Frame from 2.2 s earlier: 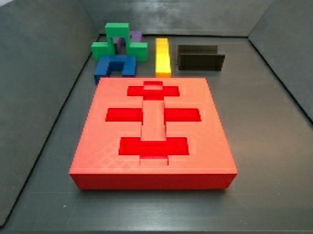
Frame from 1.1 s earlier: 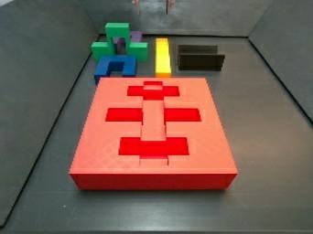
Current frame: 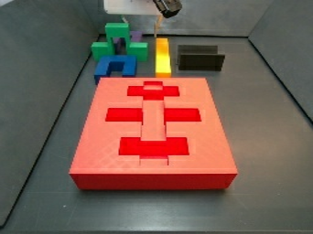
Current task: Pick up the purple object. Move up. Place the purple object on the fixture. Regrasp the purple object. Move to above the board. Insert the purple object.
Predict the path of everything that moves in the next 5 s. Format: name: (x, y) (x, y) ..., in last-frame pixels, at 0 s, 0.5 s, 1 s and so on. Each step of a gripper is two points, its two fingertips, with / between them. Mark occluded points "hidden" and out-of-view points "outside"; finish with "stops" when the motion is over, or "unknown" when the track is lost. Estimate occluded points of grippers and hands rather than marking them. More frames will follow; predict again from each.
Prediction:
purple U-shaped block: (127, 39) (127, 39) (127, 39) (127, 39) (126, 38) (125, 38) (126, 34) (130, 26) (136, 16) (148, 8) (158, 6)
gripper: (154, 36)/(129, 36) (151, 41)/(126, 40) (149, 46)/(124, 44) (141, 47)/(129, 46) (140, 47)/(129, 46) (140, 47)/(128, 46) (141, 49)/(129, 48) (140, 33)/(128, 33) (154, 19)/(142, 19) (168, 7)/(155, 8) (178, 6)/(164, 6)

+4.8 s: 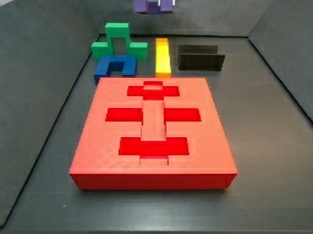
purple U-shaped block: (154, 4) (165, 9) (174, 21) (184, 23) (193, 24) (199, 26) (202, 34) (207, 40) (208, 43) (207, 46) (206, 47)
gripper: (174, 5)/(160, 6) (185, 6)/(171, 7) (195, 18)/(181, 19) (205, 16)/(191, 17) (214, 17)/(199, 18) (221, 22)/(205, 22) (225, 33)/(210, 32) (231, 38)/(216, 37) (230, 41)/(215, 41) (229, 41)/(215, 41) (245, 30)/(211, 30)

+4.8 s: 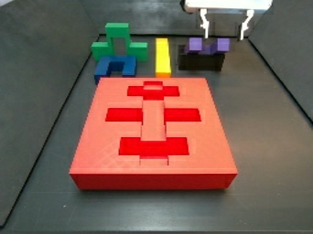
gripper: (239, 40)/(207, 39) (259, 17)/(223, 17) (268, 16)/(233, 17) (271, 17)/(234, 18) (270, 16)/(232, 18) (258, 24)/(223, 25) (248, 36)/(215, 36) (245, 41)/(213, 40) (240, 48)/(209, 47) (230, 51)/(216, 50) (228, 50)/(215, 50)

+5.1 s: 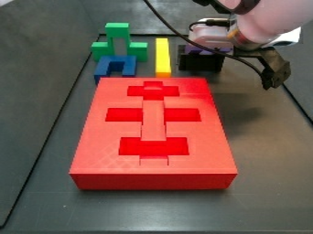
purple U-shaped block: (207, 46) (208, 46) (213, 38) hidden hidden hidden hidden hidden (149, 1) (156, 29) (155, 58)
gripper: (228, 50)/(214, 50) (229, 50)/(215, 49) (237, 30)/(222, 29) outside outside outside outside outside outside (209, 19)/(173, 17) (204, 48)/(170, 46)

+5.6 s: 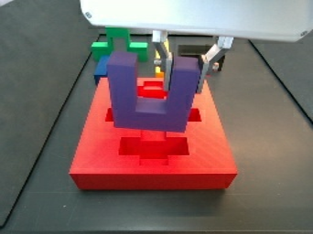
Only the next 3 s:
purple U-shaped block: (153, 93) (154, 108) (154, 115) (152, 122) (153, 127) (153, 138) (154, 142)
gripper: (196, 89)/(166, 87) (197, 104)/(167, 103) (199, 107)/(167, 108) (195, 114)/(165, 114) (193, 120)/(165, 120) (190, 137)/(164, 137) (190, 138)/(164, 138)

